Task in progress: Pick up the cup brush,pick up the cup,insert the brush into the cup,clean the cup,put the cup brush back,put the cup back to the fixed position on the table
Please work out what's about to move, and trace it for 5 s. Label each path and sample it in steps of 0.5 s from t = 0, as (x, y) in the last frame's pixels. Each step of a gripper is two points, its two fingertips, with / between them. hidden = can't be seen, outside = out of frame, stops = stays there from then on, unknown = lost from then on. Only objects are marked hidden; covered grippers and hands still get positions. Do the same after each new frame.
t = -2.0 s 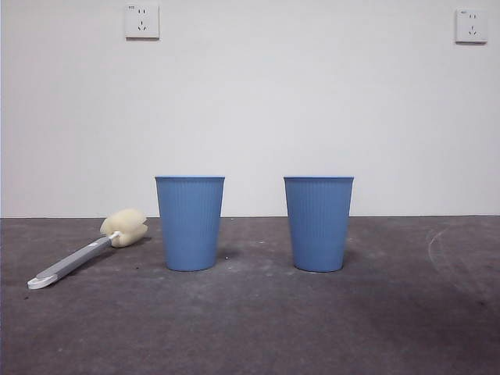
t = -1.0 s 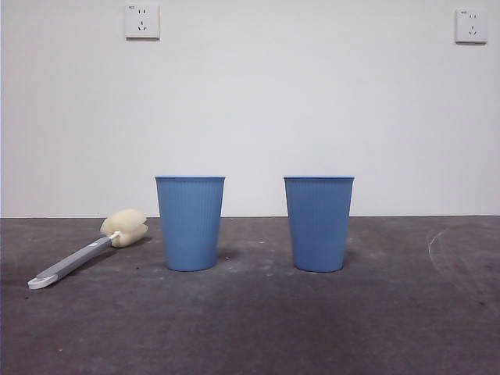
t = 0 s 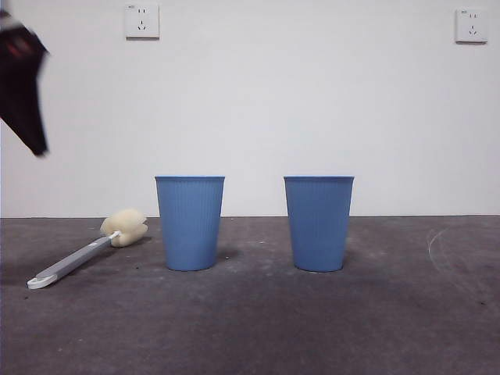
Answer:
sponge cup brush with grey handle: (91, 248) (91, 248) (91, 247) (94, 213) (53, 80) (39, 59) (39, 62) (41, 63) (51, 90) (87, 128) (121, 164)
blue ribbed plastic cup: (319, 223) (319, 223) (319, 223) (319, 223) (319, 223) (319, 223) (319, 223) (321, 218) (336, 171) (392, 158) (424, 195)
left gripper: (0, 156)/(41, 155) (26, 258)/(94, 256) (42, 269)/(82, 270) (53, 232)/(67, 235) (0, 94)/(4, 97) outside outside outside outside outside outside
right gripper: outside outside outside outside (372, 59)/(426, 101) (307, 190)/(371, 200) (296, 238)/(360, 242) (297, 237)/(334, 239) (324, 197)/(359, 195) (410, 190)/(435, 183) (472, 231)/(480, 217)

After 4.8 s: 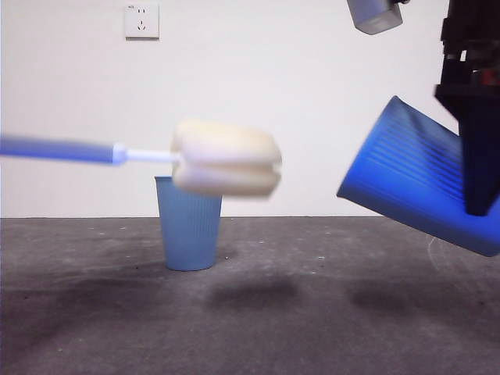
sponge cup brush with grey handle: (109, 154) (136, 176) (164, 201) (185, 221) (160, 209) (138, 189) (161, 201) (132, 190) (82, 102) (65, 12) (68, 64)
blue ribbed plastic cup: (432, 180) (414, 214) (380, 230) (338, 224) (329, 226) (320, 221) (306, 218) (304, 218) (285, 185) (282, 79) (315, 2)
left gripper: outside outside outside (17, 225)/(38, 215) (22, 225)/(43, 216) outside (0, 186)/(7, 181) (0, 205)/(11, 199) outside outside outside
right gripper: (476, 214)/(488, 203) (467, 253)/(469, 234) (437, 273)/(433, 250) (388, 268)/(387, 246) (377, 271)/(377, 248) (364, 265)/(367, 243) (350, 263)/(354, 241) (347, 263)/(352, 241) (318, 230)/(328, 211) (277, 184)/(294, 169) outside

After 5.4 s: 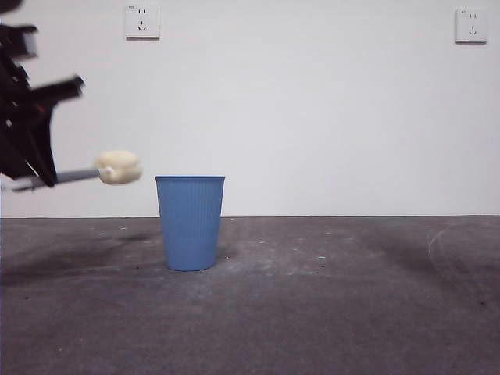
sponge cup brush with grey handle: (77, 174) (89, 231) (85, 249) stops
blue ribbed plastic cup: hidden hidden hidden hidden (325, 87) (314, 203) (309, 213) (307, 223) stops
left gripper: (37, 181)/(52, 186) (51, 247)/(67, 252) (35, 273)/(75, 275) outside outside outside outside outside outside outside outside
right gripper: outside outside outside outside (301, 120)/(342, 122) (293, 228)/(328, 227) (288, 237)/(323, 235) (286, 246)/(324, 242) (300, 230)/(358, 229) (370, 158)/(426, 179) (480, 17)/(497, 41)

